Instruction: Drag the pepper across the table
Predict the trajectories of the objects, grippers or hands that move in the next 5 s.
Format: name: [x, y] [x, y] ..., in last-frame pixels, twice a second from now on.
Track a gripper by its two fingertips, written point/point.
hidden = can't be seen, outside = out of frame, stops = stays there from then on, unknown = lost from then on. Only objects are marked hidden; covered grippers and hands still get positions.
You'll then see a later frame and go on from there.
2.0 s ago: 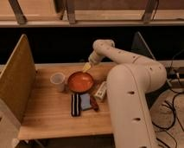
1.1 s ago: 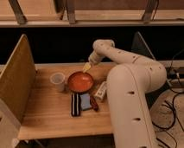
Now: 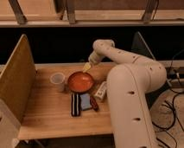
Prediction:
robot's right gripper: [84, 72]/[94, 63] [86, 68]/[97, 60] [92, 64]/[107, 60] [86, 74]/[103, 71] [80, 82]/[97, 78] [88, 90]/[105, 86] [88, 92]/[105, 88] [92, 94]/[111, 92] [95, 103]/[114, 102] [90, 104]/[108, 103] [87, 104]/[104, 103]

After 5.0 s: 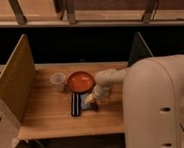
red pepper: [94, 103] [94, 103] [94, 102] [94, 99] [96, 100] [102, 102] [112, 104] [114, 104] [115, 102] [120, 101] [124, 101]
robot's right gripper: [87, 104]/[104, 103] [89, 105]/[99, 104] [93, 104]/[94, 104] [93, 101]/[94, 101] [94, 102]/[95, 101] [101, 102]/[102, 102] [111, 104]/[112, 104] [113, 104]/[114, 104] [112, 103]/[113, 103] [118, 102]/[119, 102] [125, 102]/[126, 102]

